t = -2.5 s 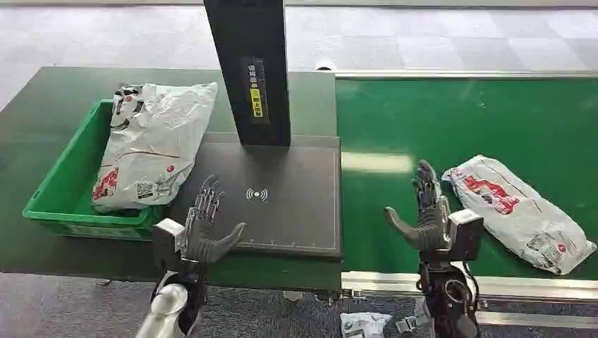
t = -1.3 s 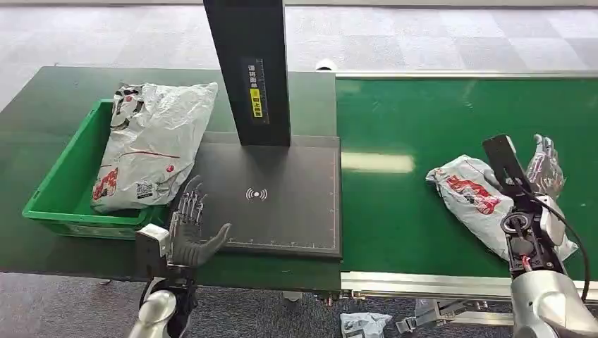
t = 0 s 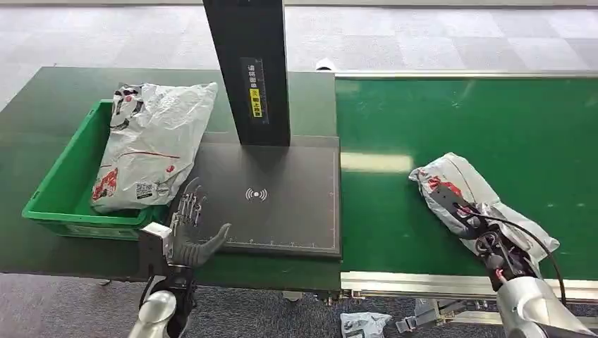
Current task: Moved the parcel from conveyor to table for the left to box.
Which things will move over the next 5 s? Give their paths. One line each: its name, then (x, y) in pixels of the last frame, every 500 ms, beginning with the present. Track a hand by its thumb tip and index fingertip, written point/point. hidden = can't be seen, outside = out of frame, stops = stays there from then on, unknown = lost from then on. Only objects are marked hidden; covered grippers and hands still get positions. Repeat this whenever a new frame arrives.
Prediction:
white plastic parcel with red print: (479, 207) (464, 201) (449, 194) (440, 190) (437, 140) (397, 118) (360, 127) (329, 166) (306, 190) (295, 197) (290, 200)
left robot hand: (228, 224)/(198, 178) (225, 226)/(194, 180) (222, 227)/(189, 181) (219, 227)/(186, 182) (217, 228)/(183, 181) (218, 223)/(185, 175) (219, 222)/(187, 175) (224, 220)/(194, 172) (230, 218)/(199, 170) (235, 216)/(205, 168) (239, 213)/(210, 164)
right robot hand: (450, 214)/(475, 198) (440, 207)/(462, 189) (430, 201)/(450, 179) (423, 197)/(443, 173) (427, 164)/(445, 144) (397, 159)/(409, 138) (366, 164)/(370, 142) (337, 191)/(336, 169) (313, 211)/(308, 190) (301, 219)/(290, 193) (296, 223)/(281, 188)

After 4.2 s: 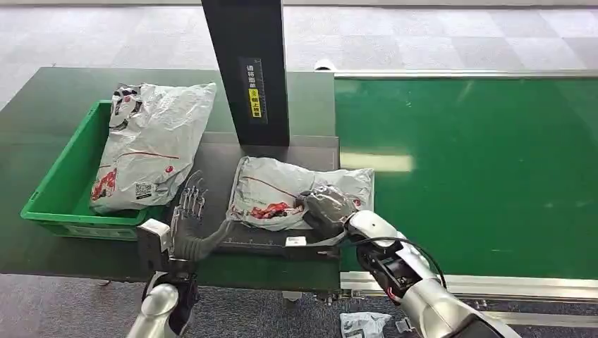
white plastic parcel with red print: (299, 194) (292, 198) (290, 200) (291, 201) (292, 201) (292, 201) (292, 201) (294, 201) (296, 201) (295, 207) (283, 204)
left robot hand: (232, 218)/(201, 171) (236, 214)/(208, 166) (239, 212)/(210, 164) (241, 211)/(210, 163) (245, 211)/(215, 162) (245, 213)/(217, 164) (257, 224)/(230, 167) (266, 231)/(247, 180) (272, 235)/(263, 194) (266, 236)/(268, 207) (251, 230)/(251, 209)
right robot hand: (305, 217)/(298, 195) (298, 221)/(285, 191) (297, 224)/(283, 185) (300, 225)/(289, 176) (305, 221)/(312, 160) (318, 208)/(337, 147) (332, 211)/(360, 151) (331, 214)/(359, 153) (326, 215)/(353, 154) (325, 219)/(352, 159) (327, 222)/(354, 162)

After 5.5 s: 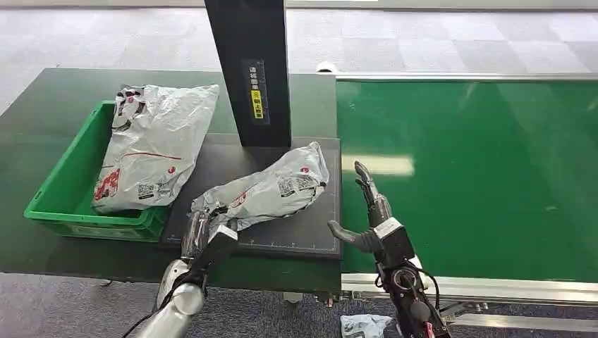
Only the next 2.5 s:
white plastic parcel with red print: (264, 190) (220, 129) (173, 105) (112, 133) (123, 156) (122, 157)
left robot hand: (234, 220)/(224, 206) (182, 193)/(164, 172) (145, 185)/(118, 168) (114, 169)/(95, 157) (130, 185)/(115, 176) (131, 189)/(107, 164)
right robot hand: (330, 223)/(357, 162) (335, 221)/(365, 163) (337, 222)/(367, 163) (339, 228)/(371, 170) stops

